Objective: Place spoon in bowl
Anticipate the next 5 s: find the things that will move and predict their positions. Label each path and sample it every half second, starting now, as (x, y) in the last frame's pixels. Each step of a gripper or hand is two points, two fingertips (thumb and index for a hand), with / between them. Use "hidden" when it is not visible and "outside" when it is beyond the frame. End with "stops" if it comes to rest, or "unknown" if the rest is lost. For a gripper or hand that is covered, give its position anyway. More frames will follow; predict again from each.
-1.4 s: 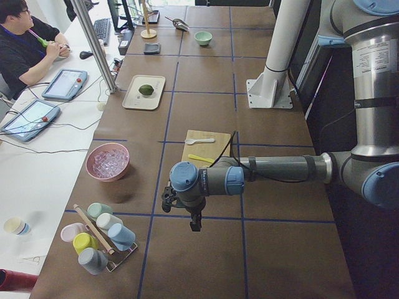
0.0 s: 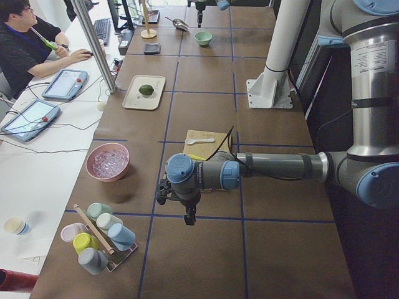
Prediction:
light green bowl: (203, 38) (202, 38) (201, 38) (199, 41) (190, 57) (195, 75) (199, 87) stops
hand on the left: (85, 50)/(92, 53) (77, 50)/(84, 52) (69, 49)/(75, 52) (63, 49)/(68, 51) (65, 49)/(70, 52) (66, 49)/(71, 52) stops
hand on the right: (59, 46)/(60, 51) (60, 46)/(62, 51) (60, 46)/(64, 50) (61, 46)/(66, 50) (64, 47)/(70, 53) (65, 46)/(72, 53) stops
robot's left gripper: (193, 221)/(196, 199) (193, 220)/(196, 198) (194, 220)/(197, 198) (195, 220)/(197, 199) (195, 219)/(197, 197) (195, 217)/(197, 195) (195, 217)/(197, 195) (192, 215)/(195, 193) (175, 202)/(181, 182) (169, 193)/(177, 173) (173, 175)/(177, 157)
robot's right gripper: (200, 30)/(200, 25) (204, 38)/(203, 33) (204, 37)/(204, 36) (201, 38)/(201, 38) (195, 55)/(195, 55) (202, 76)/(202, 76) (206, 85)/(206, 84) (203, 83)/(206, 80) (192, 57)/(195, 51) (189, 30)/(188, 23) (203, 6)/(199, 1)

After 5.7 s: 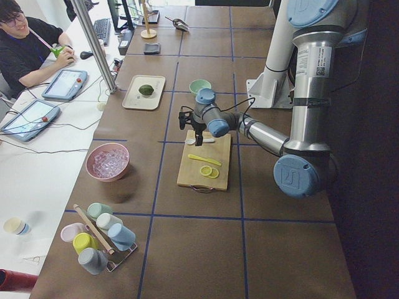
white spoon: (198, 141) (198, 141) (198, 141) (198, 141) (198, 141) (199, 138) (198, 117) (195, 90) (200, 86) (203, 87) (204, 90)
hand on the left: (68, 49)/(74, 53) (68, 49)/(74, 53) (68, 49)/(74, 53) (66, 50)/(72, 52) (63, 52)/(69, 51) (41, 40)/(48, 39) outside outside outside outside outside
hand on the right: (65, 45)/(72, 50) (65, 45)/(72, 50) (65, 45)/(72, 50) (65, 46)/(72, 52) (65, 46)/(72, 53) (43, 36)/(42, 34) (23, 24)/(18, 17) (14, 16)/(11, 11) (14, 24)/(10, 19) (13, 29)/(9, 24) (13, 33)/(8, 27)
robot's left gripper: (197, 146)/(196, 132) (203, 147)/(201, 134) (203, 148)/(202, 138) (203, 147)/(203, 140) (203, 144)/(203, 142) (204, 142)/(203, 140) (203, 120)/(202, 118) (200, 93)/(200, 90) (204, 88)/(206, 86) (206, 90)/(207, 89) (204, 91)/(210, 84)

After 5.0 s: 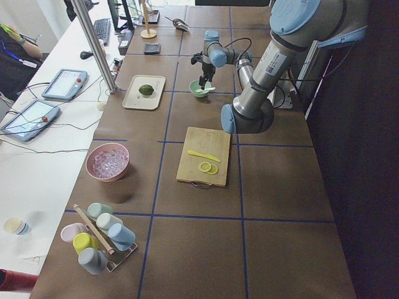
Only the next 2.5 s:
hand on the left: outside (12, 33)/(19, 36) (14, 39)/(20, 39) (16, 46)/(20, 44) (16, 51)/(19, 53) (15, 56)/(18, 62)
hand on the right: (12, 33)/(8, 27) (17, 38)/(12, 32) (16, 28)/(10, 23) (15, 19)/(8, 15) (14, 24)/(6, 20) (13, 29)/(4, 25)
robot's left gripper: (203, 90)/(210, 84) (200, 99)/(207, 90) (189, 123)/(194, 111) (171, 163)/(179, 147) (166, 217)/(173, 196) (163, 220)/(170, 198)

